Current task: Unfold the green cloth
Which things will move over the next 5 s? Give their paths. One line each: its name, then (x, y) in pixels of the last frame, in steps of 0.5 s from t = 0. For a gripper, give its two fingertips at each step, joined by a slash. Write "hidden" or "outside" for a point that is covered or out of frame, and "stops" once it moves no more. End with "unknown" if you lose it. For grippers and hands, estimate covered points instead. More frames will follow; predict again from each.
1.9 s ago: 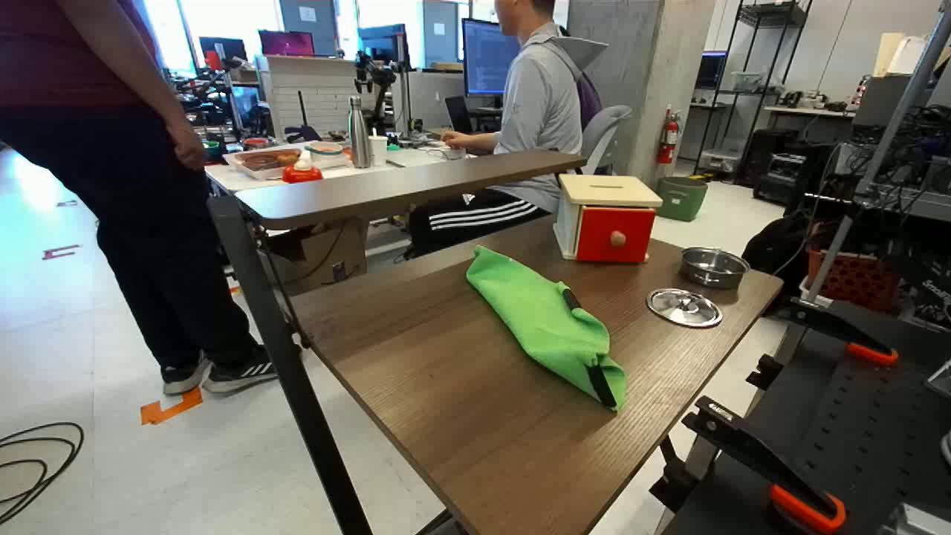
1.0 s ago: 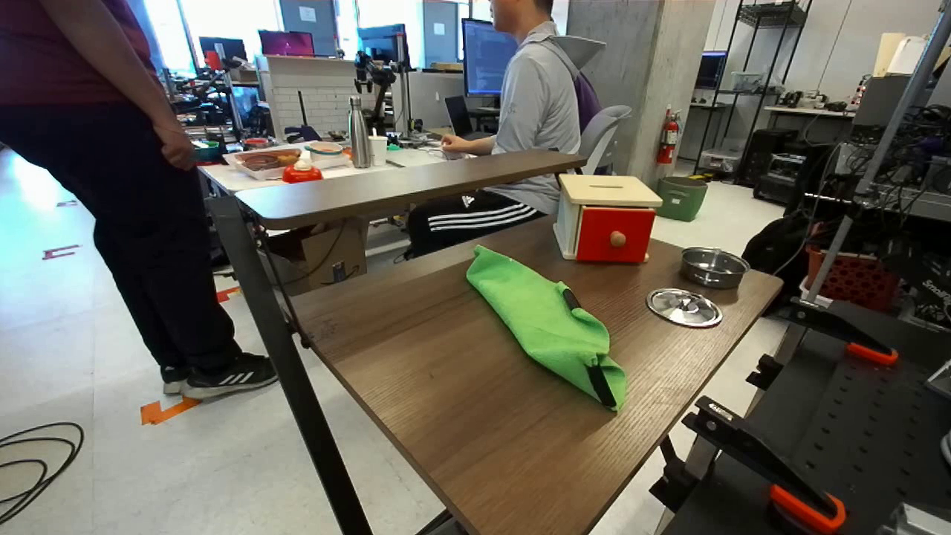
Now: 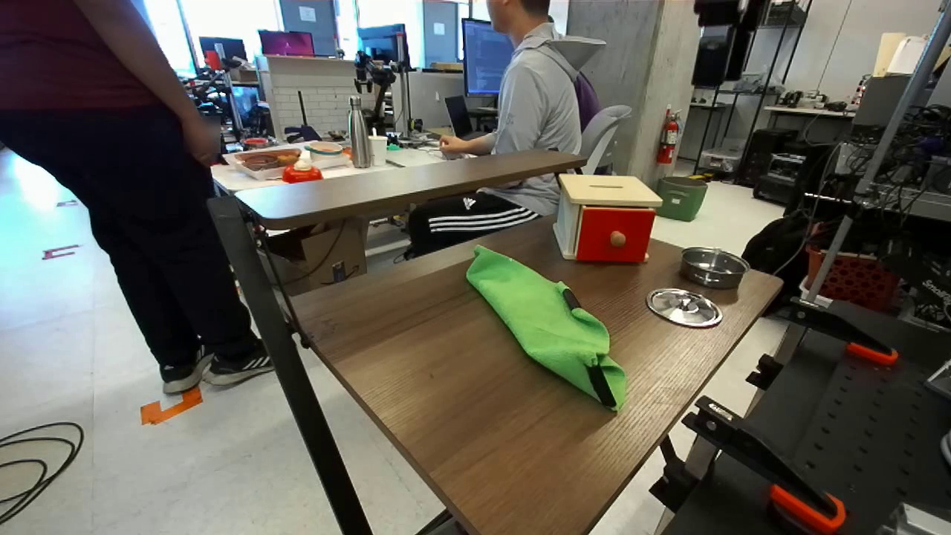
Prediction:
gripper: (727, 80)/(709, 86) (687, 139)/(665, 154) (671, 189)/(632, 201) (661, 218)/(610, 229) (644, 241)/(592, 252) (627, 261)/(576, 274) (611, 275)/(560, 288) (603, 282)/(554, 296) (606, 284)/(557, 299) (607, 284)/(557, 299) (594, 279)/(544, 292)

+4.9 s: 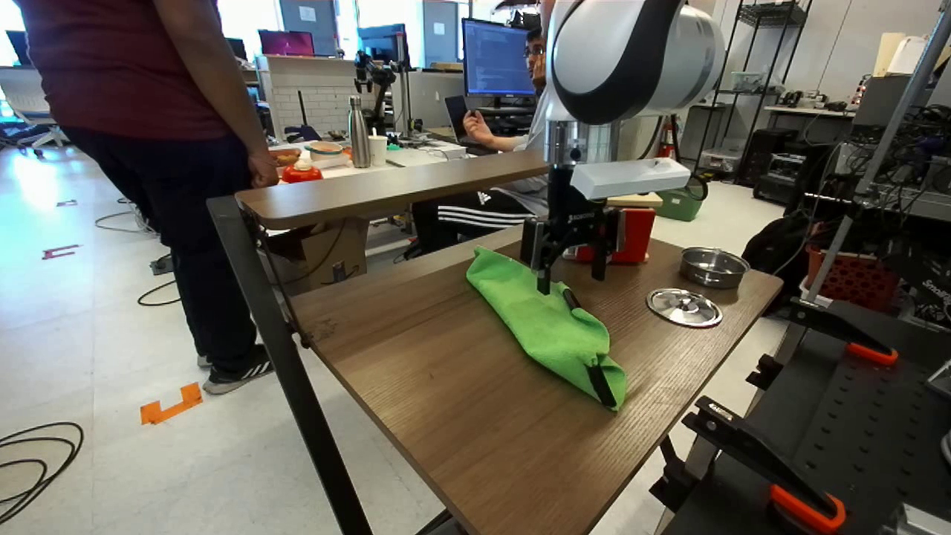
green cloth: (547, 322) (547, 322) (548, 322) (553, 320) (552, 322) (546, 326) (541, 325) (535, 325) (527, 329) (517, 331) (505, 331)
gripper: (596, 280)/(546, 293) (592, 282)/(542, 295) (592, 286)/(550, 297) (579, 294)/(565, 298) (565, 296)/(563, 296) (537, 283)/(535, 283) (520, 249)/(518, 250) (486, 242)/(484, 243) (456, 283)/(454, 284) (426, 303)/(424, 304) (403, 305)/(401, 305)

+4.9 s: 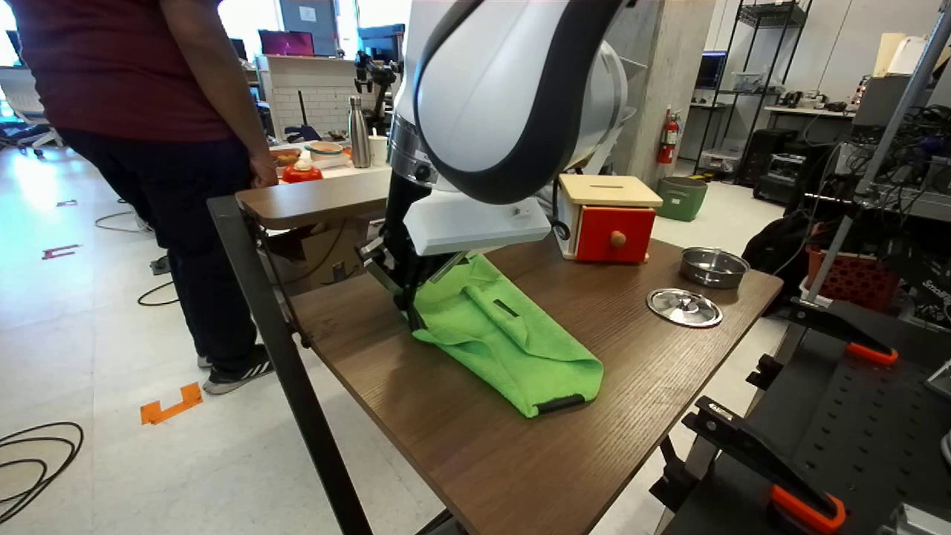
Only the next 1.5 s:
gripper: (403, 304)/(401, 305) (421, 307)/(393, 312) (438, 298)/(378, 310) (459, 293)/(398, 310)

